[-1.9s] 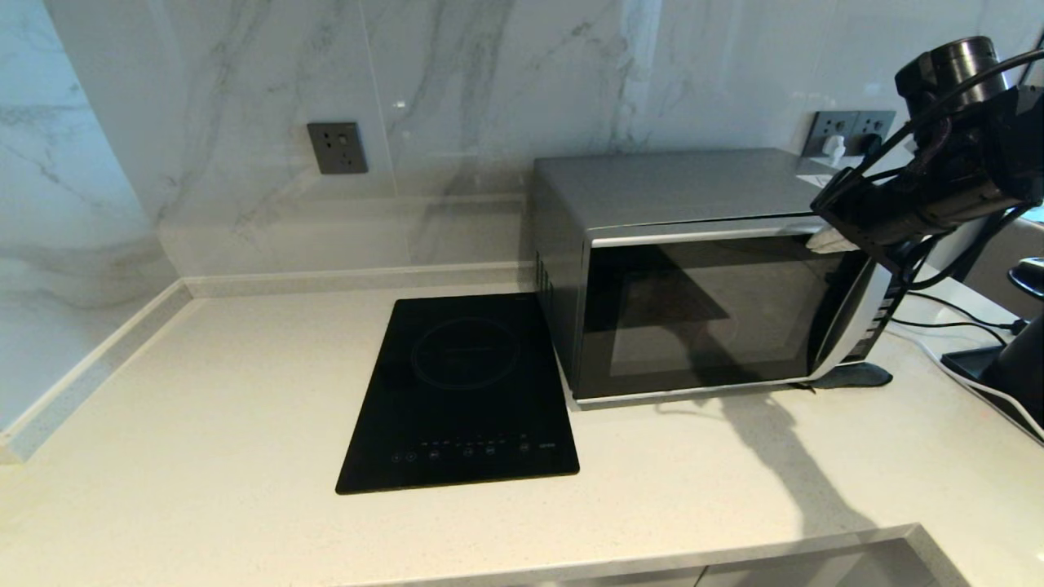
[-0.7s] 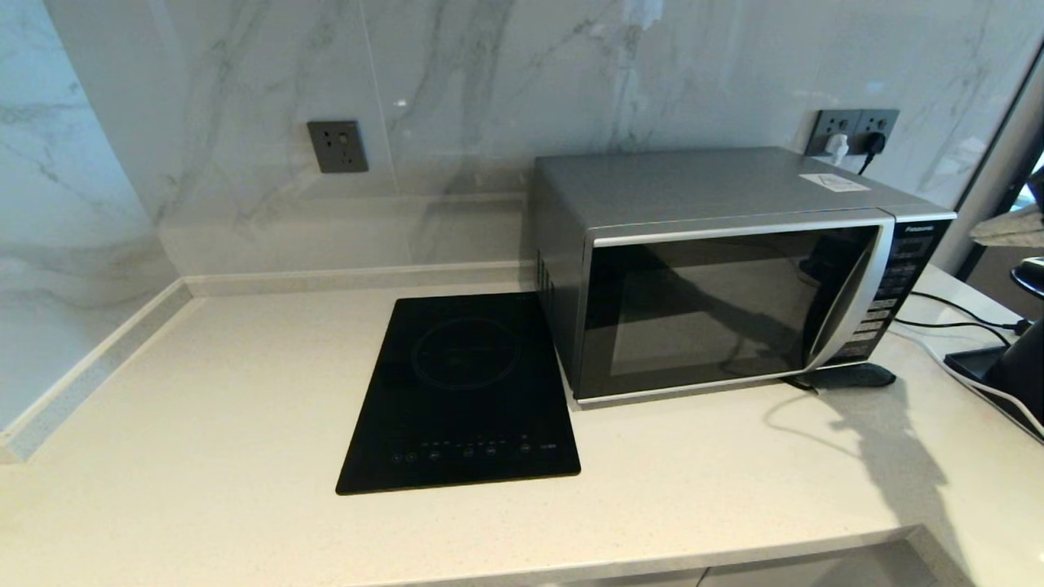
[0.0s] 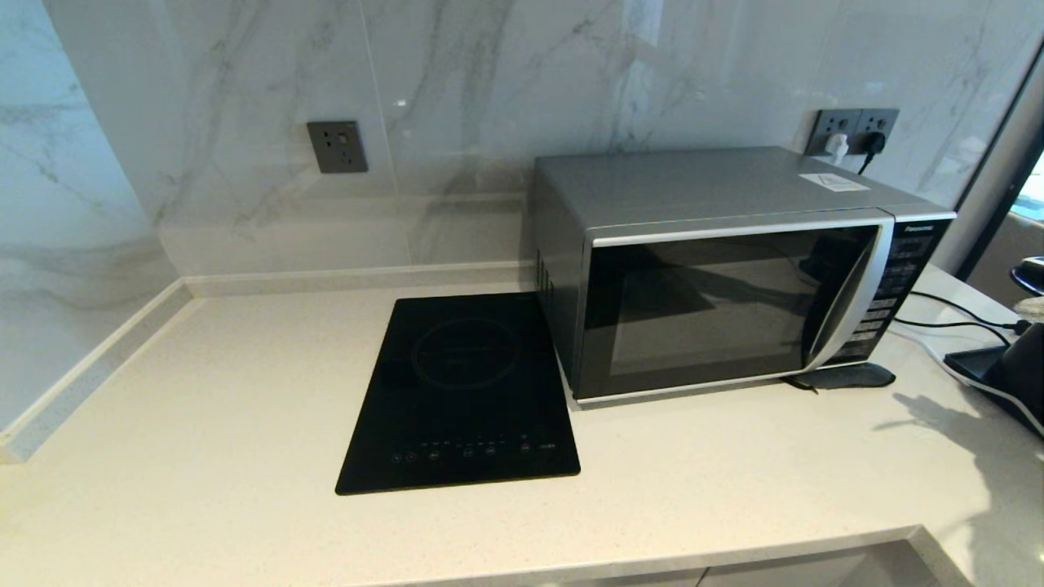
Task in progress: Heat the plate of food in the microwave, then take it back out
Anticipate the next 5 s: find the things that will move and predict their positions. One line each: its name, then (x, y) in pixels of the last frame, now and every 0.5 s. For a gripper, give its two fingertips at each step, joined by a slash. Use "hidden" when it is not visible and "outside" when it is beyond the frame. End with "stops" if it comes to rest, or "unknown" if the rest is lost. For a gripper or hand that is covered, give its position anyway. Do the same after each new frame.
robot's right gripper: (1020, 307)/(1020, 309) (967, 331)/(967, 333) (903, 347)/(903, 348) (878, 351)/(878, 352) (869, 352)/(869, 353) (860, 354)/(861, 355) (854, 350)/(855, 351) (889, 333)/(890, 335) (982, 292)/(983, 294) outside outside

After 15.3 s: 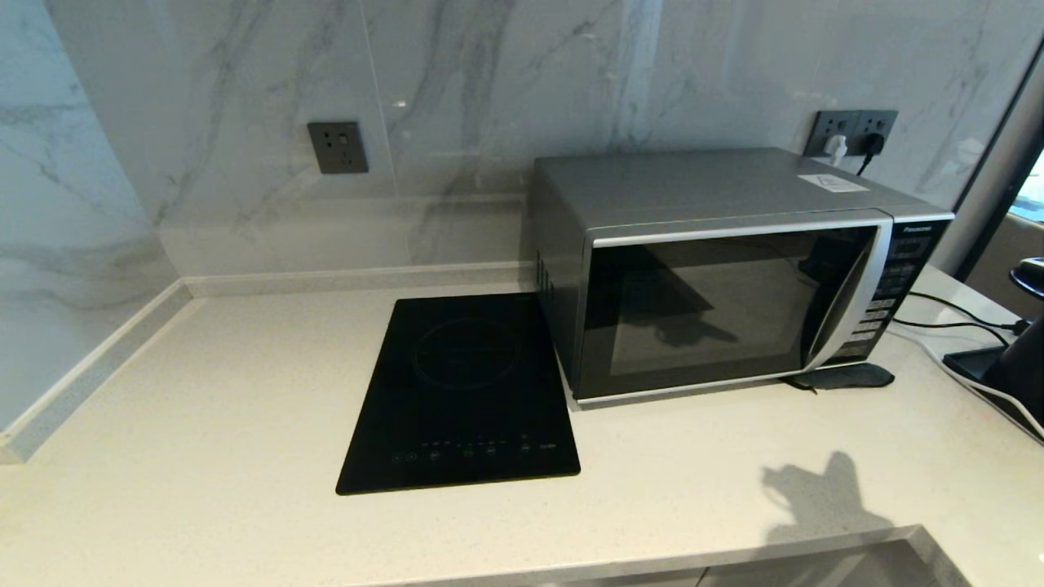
robot's right gripper: outside (1039, 279)/outside (956, 280)/outside (878, 316)/(985, 329) (865, 304)/(966, 319) (845, 308)/(937, 323) (837, 307)/(925, 322) (845, 309)/(933, 324) (851, 311)/(929, 325) (868, 314)/(907, 321) (886, 319)/(893, 321)

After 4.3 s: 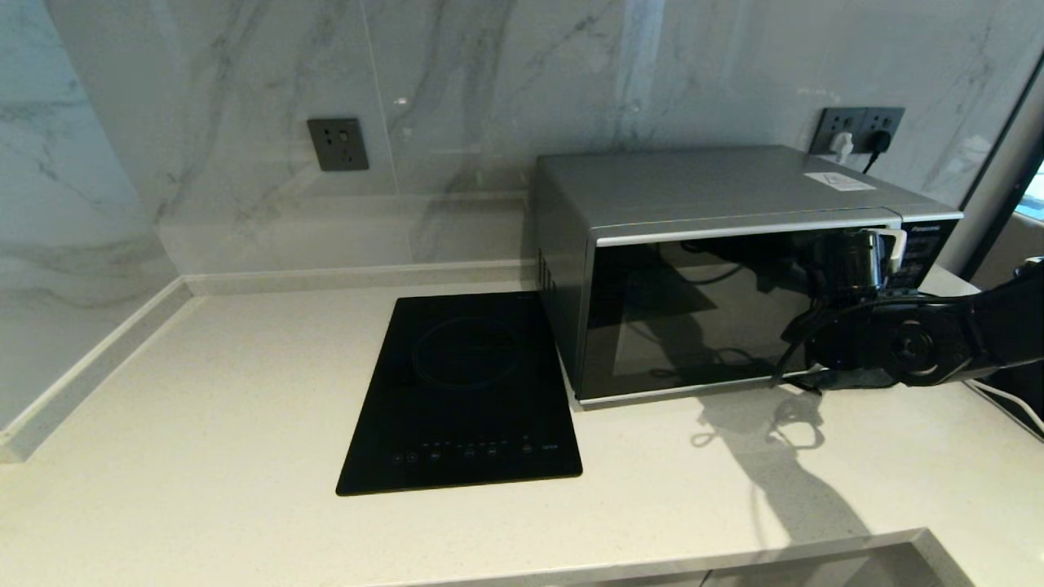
robot's right gripper: (863, 313)/(912, 322) (885, 319)/(892, 321) (888, 319)/(895, 320) (881, 317)/(929, 326) (868, 308)/(948, 322) (863, 292)/(965, 306) (915, 226)/(1042, 227) (973, 156)/outside (936, 151)/(1010, 167) (922, 155)/(924, 156) (878, 192)/(880, 193)

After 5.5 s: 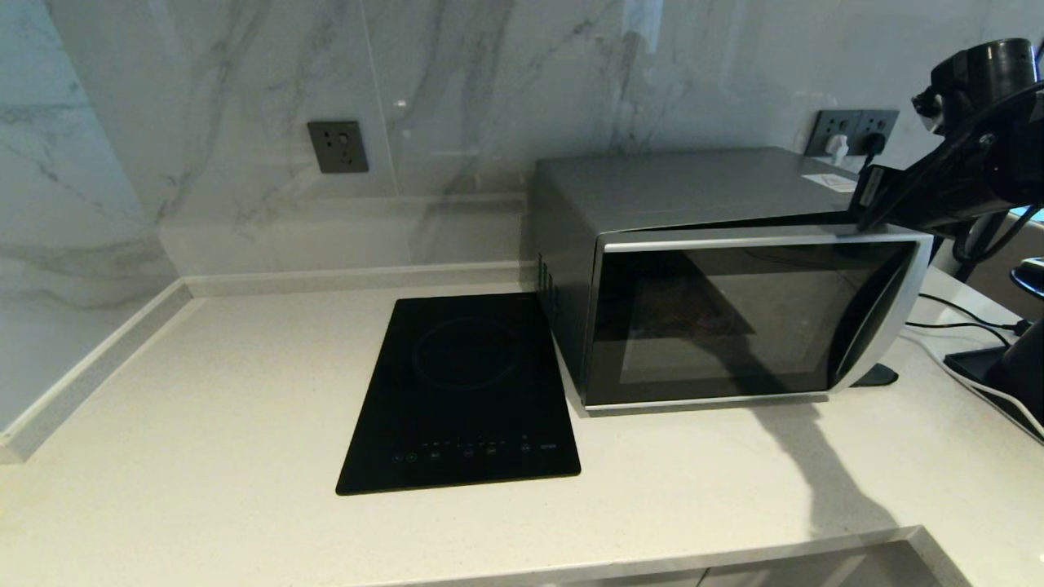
microwave door with silver trim: (747, 316) (767, 330) (784, 346) (801, 373) (806, 408) (787, 435) (753, 448) (718, 453) (686, 453) (674, 453) (674, 453)
robot's right gripper: (867, 221)/(869, 222) (892, 235)/(894, 235) (925, 255)/(927, 255) (955, 308)/(958, 309) (1020, 350)/(1023, 351) outside outside (1029, 437)/(1032, 438) (906, 360)/(908, 362) (824, 322)/(826, 324) (813, 329)/(814, 331)

